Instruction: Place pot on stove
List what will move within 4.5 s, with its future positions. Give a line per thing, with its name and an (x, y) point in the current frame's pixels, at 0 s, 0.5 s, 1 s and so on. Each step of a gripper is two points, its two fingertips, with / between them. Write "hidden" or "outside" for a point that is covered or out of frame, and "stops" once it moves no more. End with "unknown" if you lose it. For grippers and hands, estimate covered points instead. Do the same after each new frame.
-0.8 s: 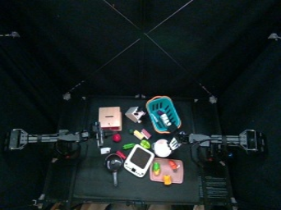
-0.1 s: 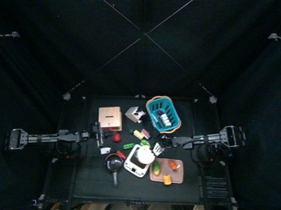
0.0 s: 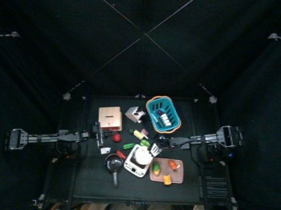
white slotted spatula: (151, 153) (146, 154) stops
robot's right gripper: (147, 151)/(148, 149) (143, 153)/(145, 151) (141, 153)/(143, 151) (140, 155)/(145, 149) (140, 154)/(145, 148) (141, 154)/(145, 147) (141, 153)/(145, 148) (142, 150)/(144, 146) (140, 150)/(141, 145) (139, 150)/(140, 145)

